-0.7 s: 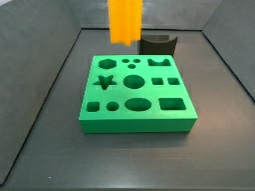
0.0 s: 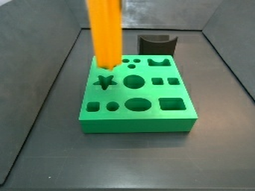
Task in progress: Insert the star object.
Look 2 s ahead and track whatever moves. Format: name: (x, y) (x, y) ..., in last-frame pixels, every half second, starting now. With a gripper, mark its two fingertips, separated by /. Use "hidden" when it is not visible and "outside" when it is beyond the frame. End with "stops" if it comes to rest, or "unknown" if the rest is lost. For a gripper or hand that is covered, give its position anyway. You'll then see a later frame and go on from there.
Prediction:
orange star peg: (106, 31) (102, 43) (101, 49) (96, 53) (92, 57)
green shape-sorting board: (137, 94) (137, 94) (137, 94) (132, 94) (128, 94)
robot gripper: (89, 13)/(122, 12) (85, 31)/(117, 31) (84, 38)/(116, 37) (81, 46)/(112, 45) (78, 54)/(107, 53)

